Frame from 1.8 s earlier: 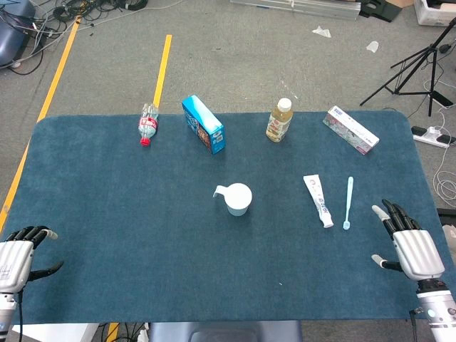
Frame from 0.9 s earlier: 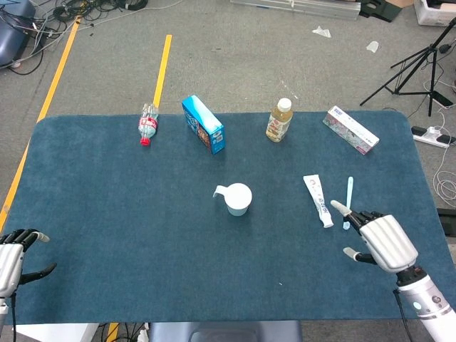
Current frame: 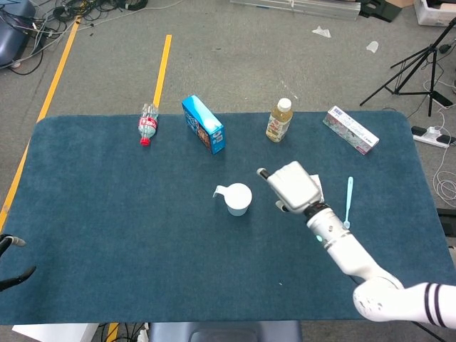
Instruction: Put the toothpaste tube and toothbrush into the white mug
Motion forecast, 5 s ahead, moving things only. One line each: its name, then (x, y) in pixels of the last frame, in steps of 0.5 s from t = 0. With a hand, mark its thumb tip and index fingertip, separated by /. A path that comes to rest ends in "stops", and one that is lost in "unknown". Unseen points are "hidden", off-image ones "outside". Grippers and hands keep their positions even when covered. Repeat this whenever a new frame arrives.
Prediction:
white mug: (237, 199) (237, 199) (237, 199) (237, 199) (239, 198) (249, 197) (266, 207) (282, 220) (292, 227) (298, 228) (300, 228)
right robot hand: (277, 204)/(259, 172) (261, 211)/(242, 185) (254, 215)/(236, 192) (251, 215)/(235, 195) (251, 215)/(239, 197) (259, 215)/(249, 198) (276, 226)/(267, 209) (293, 239)/(283, 224) (304, 244)/(293, 230) (310, 246)/(297, 230) (312, 247)/(297, 229)

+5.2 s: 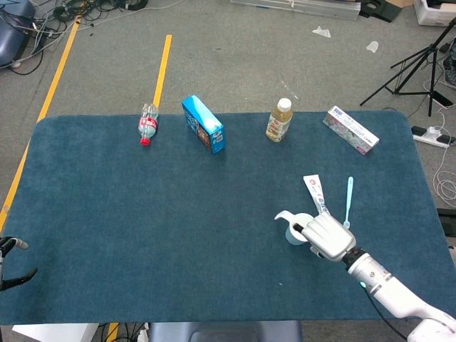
right robot hand: (312, 248)/(296, 228) (328, 218)/(316, 194) (340, 214)/(330, 198) (344, 221)/(333, 209) (341, 221)/(329, 211) (334, 222)/(323, 209) (341, 214)/(329, 194) (337, 214)/(321, 190) (329, 217)/(309, 193) (320, 215)/(305, 196) (319, 213)/(309, 200)

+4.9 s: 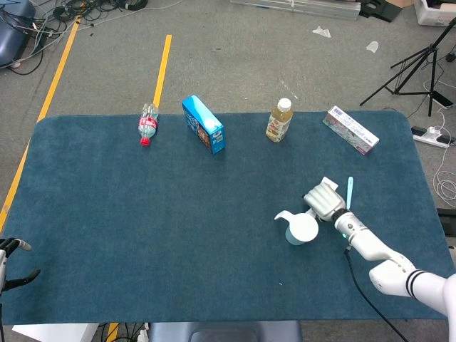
white toothpaste tube: (319, 201) (323, 203) (324, 199) (326, 190) (323, 184) (325, 207) (322, 221) (314, 225) (308, 224) (302, 224) (299, 224)
right robot hand: (318, 214)/(308, 200) (320, 212)/(312, 200) (322, 207)/(314, 195) (323, 197)/(319, 185) (327, 194)/(322, 177) (331, 217)/(324, 198) (326, 229)/(321, 212) (319, 232)/(312, 215) (312, 230)/(305, 213) (307, 229)/(298, 212) (305, 228)/(294, 212)

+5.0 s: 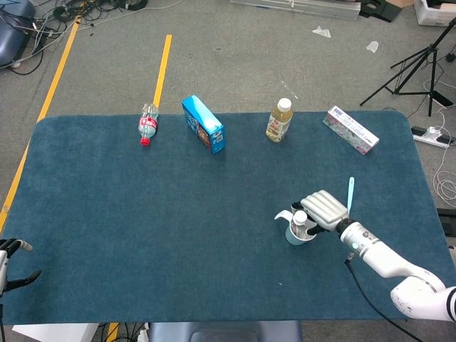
light blue toothbrush: (349, 203) (349, 203) (349, 203) (349, 203) (349, 203) (349, 203) (349, 203) (348, 204) (345, 206) (341, 207) (341, 207)
right robot hand: (305, 228)/(294, 212) (305, 229)/(291, 212) (305, 229)/(289, 210) (322, 218)/(311, 196) (359, 219)/(348, 204) (370, 226)/(360, 219) (369, 229)/(359, 223) (359, 230)/(349, 224) (341, 228)/(331, 221) (335, 222)/(323, 214) (350, 214)/(344, 198)

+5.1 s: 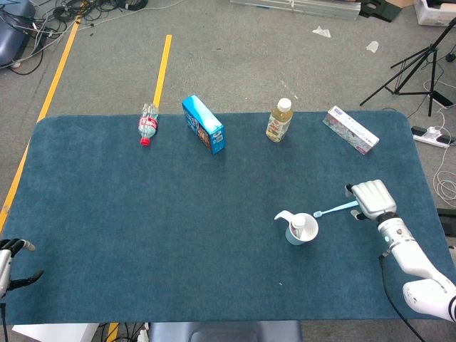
light blue toothbrush: (341, 207) (341, 207) (341, 207) (341, 207) (339, 209) (339, 202) (331, 197) (315, 202) (309, 216) (309, 219) (305, 228)
right robot hand: (353, 212)/(348, 195) (345, 215)/(342, 201) (340, 214)/(338, 203) (339, 213)/(338, 204) (338, 212)/(336, 205) (338, 206)/(337, 199) (327, 200)/(325, 191) (316, 207)/(313, 197) (312, 218)/(307, 210) (313, 221)/(308, 213) (314, 229)/(311, 218)

